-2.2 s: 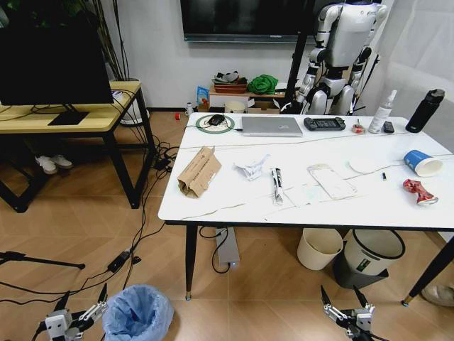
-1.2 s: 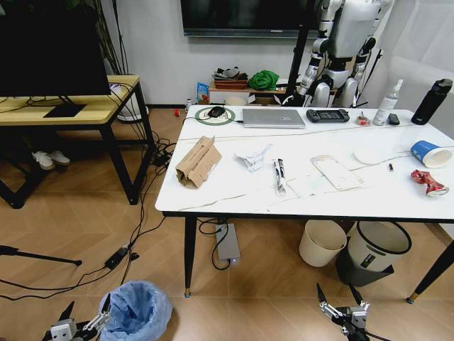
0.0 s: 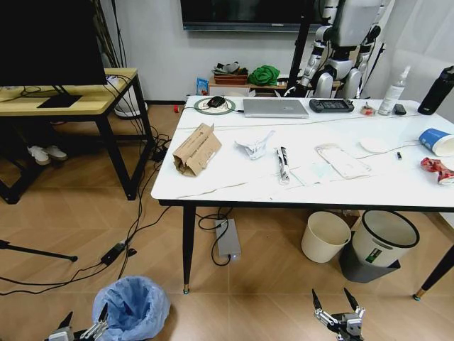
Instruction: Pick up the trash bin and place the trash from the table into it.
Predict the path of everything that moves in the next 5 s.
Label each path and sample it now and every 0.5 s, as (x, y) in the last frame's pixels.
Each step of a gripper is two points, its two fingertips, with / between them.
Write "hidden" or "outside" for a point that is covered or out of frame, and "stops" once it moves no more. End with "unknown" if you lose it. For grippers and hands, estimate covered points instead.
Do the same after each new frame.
trash bin with blue liner: (131, 309) (130, 308) (128, 306) (126, 304) (125, 304) (124, 303) (124, 303) (125, 303) (130, 304) (145, 309) (156, 309)
long black and white wrapper: (283, 165) (285, 160) (286, 154) (287, 149) (288, 145) (289, 142) (289, 141) (289, 141) (289, 141) (289, 142) (288, 147)
brown cardboard box: (197, 151) (196, 145) (195, 139) (195, 133) (194, 129) (194, 126) (194, 126) (194, 126) (194, 126) (194, 127) (195, 131)
crumpled white paper: (255, 147) (256, 141) (257, 135) (257, 129) (258, 126) (258, 123) (258, 123) (258, 123) (258, 123) (258, 124) (257, 128)
light blue face mask: (311, 174) (313, 169) (316, 164) (318, 158) (320, 154) (321, 151) (321, 151) (321, 151) (321, 151) (321, 152) (319, 156)
robot's left gripper: (73, 314)/(104, 305) (74, 315)/(105, 306) (73, 316)/(104, 307) (70, 321)/(100, 311) (64, 315)/(92, 303) (76, 313)/(102, 302) (78, 315)/(102, 303) (86, 312)/(100, 304) (96, 307)/(97, 307) (115, 301)/(115, 301) (128, 304)/(128, 304)
robot's right gripper: (343, 291)/(316, 293) (343, 290)/(315, 293) (341, 291)/(314, 293) (335, 293)/(308, 296) (327, 297)/(301, 300) (324, 305)/(297, 308) (325, 310)/(298, 314) (325, 310)/(298, 314) (325, 309)/(298, 314) stops

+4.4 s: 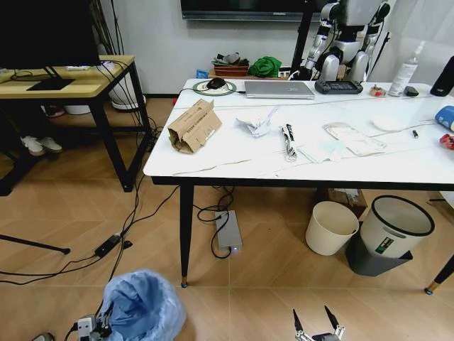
trash bin with blue liner: (143, 309) (154, 309) (164, 310) (166, 311) stops
long black and white wrapper: (289, 141) (288, 146) (287, 151) (285, 156) (284, 161) (282, 166) (281, 172) (279, 177) (278, 182) (277, 186) (276, 190)
brown cardboard box: (194, 126) (195, 130) (195, 135) (196, 141) (196, 147) (197, 152) (198, 157) (198, 162) (199, 167) (199, 172) (199, 176)
crumpled white paper: (258, 123) (257, 127) (257, 131) (256, 137) (255, 143) (255, 148) (254, 153) (253, 159) (252, 163) (252, 168) (252, 172)
light blue face mask: (321, 151) (319, 155) (317, 160) (315, 165) (313, 170) (311, 175) (309, 180) (306, 186) (304, 190) (303, 195) (301, 199)
robot's left gripper: (111, 305)/(111, 305) (125, 305)/(125, 305) (127, 302)/(127, 302) (130, 302)/(130, 302) (131, 303)/(131, 303) (131, 302)/(131, 302) (131, 301)/(131, 301) (138, 297)/(138, 297) (128, 300)/(128, 300) (130, 299)/(130, 299) (133, 298)/(133, 298)
robot's right gripper: (324, 309)/(297, 313) (322, 307)/(295, 312) (326, 307)/(299, 311) (328, 308)/(300, 312) (328, 309)/(300, 313) (329, 308)/(301, 312) (329, 308)/(302, 312) (339, 314)/(310, 317) (325, 306)/(298, 310) (324, 306)/(298, 310) (328, 307)/(301, 311)

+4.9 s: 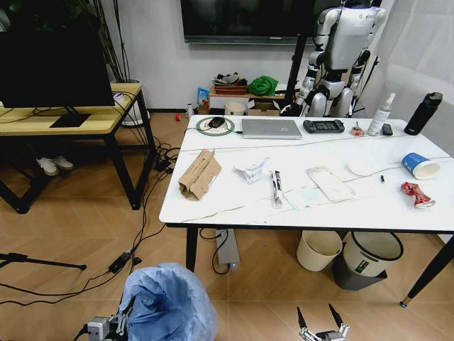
trash bin with blue liner: (168, 310) (170, 309) (170, 308) (170, 307) (170, 307) (173, 309) (171, 310) (167, 313) (157, 311) stops
long black and white wrapper: (277, 189) (275, 193) (274, 197) (273, 201) (273, 205) (272, 208) stops
brown cardboard box: (199, 175) (200, 179) (201, 184) (201, 188) (201, 191) (202, 194) stops
crumpled white paper: (252, 171) (251, 175) (251, 180) (250, 183) (249, 187) stops
light blue face mask: (302, 198) (300, 202) (299, 206) (297, 210) (296, 213) (295, 216) stops
robot's left gripper: (132, 299)/(132, 299) (133, 298)/(134, 298) (135, 297)/(135, 297) (135, 296)/(135, 296) (135, 295)/(135, 295) (137, 298)/(137, 298) (136, 298)/(136, 298) (131, 301)/(131, 301) (122, 304)/(123, 304) (121, 301)/(121, 301) (118, 300)/(118, 300)
robot's right gripper: (328, 307)/(300, 311) (330, 308)/(303, 311) (332, 306)/(304, 309) (331, 306)/(304, 308) (331, 305)/(304, 307) (330, 304)/(303, 306) (330, 305)/(303, 307) (364, 276)/(334, 274) (329, 191)/(304, 192) (289, 208)/(267, 209) (277, 212)/(260, 213)

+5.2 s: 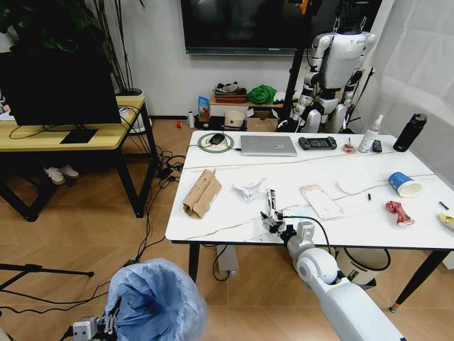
trash bin with blue liner: (157, 308) (158, 305) (167, 301) (172, 300) (162, 297) (161, 292) stops
long black and white wrapper: (272, 208) (271, 202) (267, 188) (181, 199) (136, 242) (148, 284) (166, 316) stops
robot's left gripper: (118, 300)/(118, 300) (117, 298)/(118, 298) (131, 297)/(131, 297) (137, 289)/(137, 289) (130, 282)/(130, 282) (125, 275)/(125, 275) (126, 281)/(127, 281) (121, 284)/(121, 284) stops
robot's right gripper: (275, 214)/(263, 214) (272, 216)/(271, 216) (287, 194)/(287, 194) (203, 216)/(202, 216) (159, 262)/(159, 262) (162, 281)/(157, 288) (169, 215)/(148, 226) (197, 186)/(172, 190) (209, 197)/(187, 202) (205, 197)/(189, 200) (200, 200)/(196, 201)

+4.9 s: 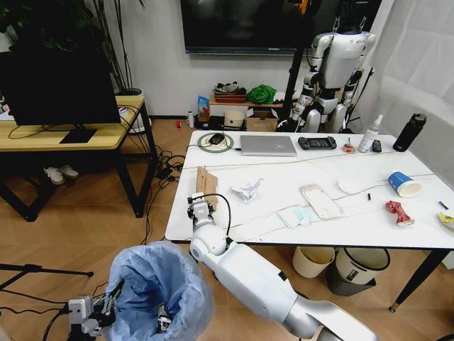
trash bin with blue liner: (160, 294) (157, 293) (155, 290) (150, 287) (146, 285) (152, 286) (157, 287) (160, 288) stops
long black and white wrapper: (163, 318) (162, 316) (160, 311) (157, 306) (154, 304) (157, 305) (161, 306) (163, 308) stops
brown cardboard box: (206, 191) (195, 184) (154, 193) (129, 224) (127, 265) (137, 279) (142, 281) (144, 283) stops
crumpled white paper: (247, 191) (247, 191) (247, 191) (247, 191) (247, 191) (247, 191) (247, 191) (247, 191) (246, 191) (239, 189) (182, 185)
robot's left gripper: (121, 282)/(121, 282) (119, 282)/(119, 282) (117, 279)/(117, 279) (110, 274)/(110, 274) (109, 271)/(110, 271) (111, 273)/(111, 273) (117, 275)/(117, 275) (119, 277)/(119, 277) stops
robot's right gripper: (201, 199)/(195, 200) (201, 195)/(201, 195) (174, 196)/(174, 197) (160, 259)/(160, 260) (159, 274)/(155, 280) (184, 216)/(165, 233) (254, 178)/(231, 178) (259, 190)/(240, 188) (254, 192)/(245, 192) (250, 193)/(250, 193) (204, 186)/(204, 186)

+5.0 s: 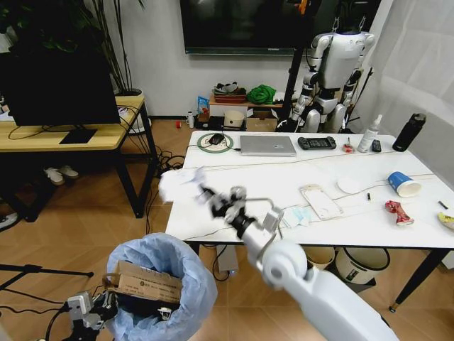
trash bin with blue liner: (161, 288) (163, 288) (160, 286) (163, 287) (165, 288) (164, 288) (163, 287) (166, 287) (168, 288) stops
brown cardboard box: (145, 283) (147, 284) (144, 281) (146, 282) (148, 283) (148, 282) (145, 281) (149, 282) (152, 283) stops
crumpled white paper: (182, 185) (143, 252) (159, 268) (162, 268) (164, 268) (163, 268) (162, 267) (165, 268) (168, 270) stops
light blue face mask: (294, 217) (294, 217) (294, 217) (294, 217) (294, 217) (294, 217) (281, 219) (224, 226) (180, 243) (167, 262) (168, 260)
robot's left gripper: (120, 277)/(121, 277) (123, 278)/(123, 278) (120, 276)/(120, 276) (122, 279)/(122, 279) (125, 277)/(125, 277) (125, 276)/(125, 276) (122, 276)/(122, 275) (123, 274)/(123, 274) (129, 275)/(129, 275) stops
robot's right gripper: (204, 186)/(204, 186) (165, 246)/(165, 246) (178, 251)/(171, 258) (224, 193)/(203, 203) (300, 197)/(276, 202) (304, 212)/(287, 215) (298, 220)/(294, 221) (265, 205)/(265, 205) (184, 248)/(184, 248) (173, 261)/(172, 262) (185, 252)/(173, 268)

